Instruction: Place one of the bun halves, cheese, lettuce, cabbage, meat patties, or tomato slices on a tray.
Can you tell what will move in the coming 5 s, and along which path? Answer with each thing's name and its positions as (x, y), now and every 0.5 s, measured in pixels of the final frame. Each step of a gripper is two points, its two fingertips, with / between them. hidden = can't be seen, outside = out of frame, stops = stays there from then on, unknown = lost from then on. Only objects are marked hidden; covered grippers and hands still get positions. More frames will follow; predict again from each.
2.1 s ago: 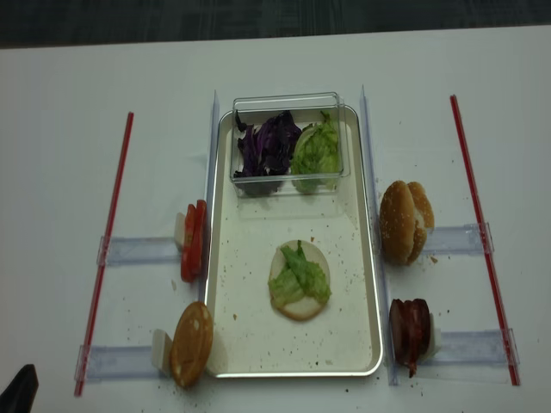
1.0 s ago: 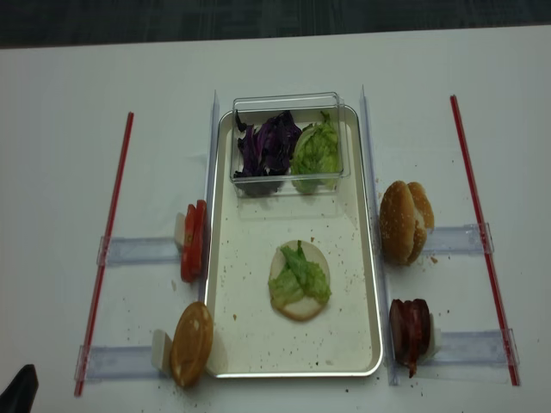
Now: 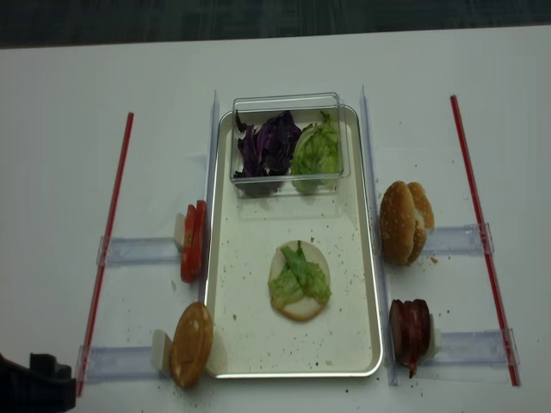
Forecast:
black robot gripper: (17, 369)/(66, 367) (26, 404)/(75, 400) (31, 370)/(80, 366) (43, 287)/(92, 284) (57, 225)/(104, 222) (85, 226)/(132, 226) (167, 240)/(214, 240) (178, 243)/(224, 243) (182, 244)/(227, 244) (184, 239)/(222, 238) (187, 232)/(220, 232)

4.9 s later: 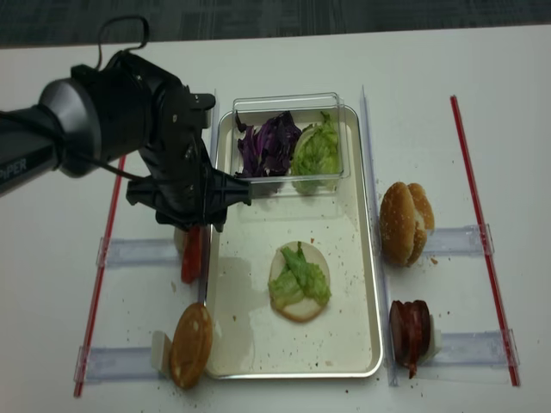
red tomato slice: (198, 237) (198, 237) (198, 237) (198, 237) (199, 237) (199, 236) (200, 227) (252, 241) (299, 247) (309, 253) (307, 275)
black robot gripper: (186, 231)/(220, 231) (192, 233)/(224, 233) (190, 244)/(218, 245) (191, 242)/(211, 244) (194, 242)/(203, 242) (194, 239)/(203, 240) (194, 228)/(203, 229) (244, 244)/(253, 243) (289, 252)/(298, 251) (300, 259)/(308, 257) (299, 279)/(308, 278)

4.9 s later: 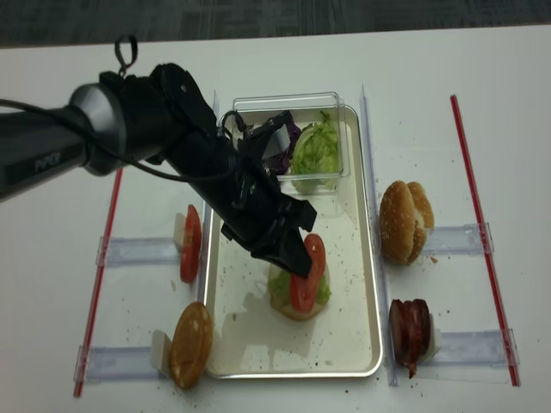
red tomato slice: (307, 273) (306, 281) (301, 281) (295, 282) stops
black robot gripper: (300, 277)/(308, 276) (298, 283)/(307, 283) (286, 281)/(310, 282) (274, 279)/(313, 281) (270, 271)/(313, 274) (266, 268)/(310, 271) (244, 253)/(290, 262) (221, 239)/(270, 253) (192, 226)/(243, 244) (140, 220)/(194, 230) (89, 213)/(146, 216)

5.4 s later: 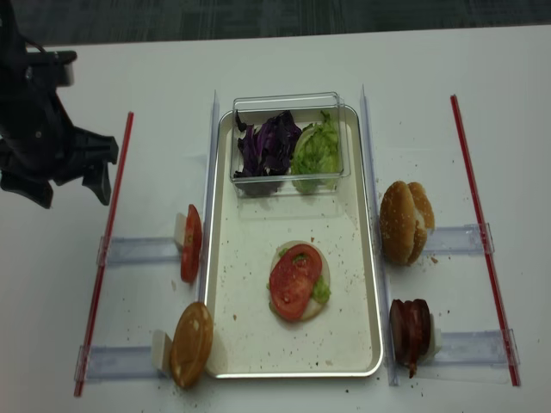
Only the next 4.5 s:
black robot gripper: (47, 207)/(107, 205) (32, 215)/(95, 211) (21, 291)/(88, 285) (4, 381)/(63, 374) (0, 366)/(61, 362) (0, 356)/(46, 354) (0, 361)/(34, 361) stops

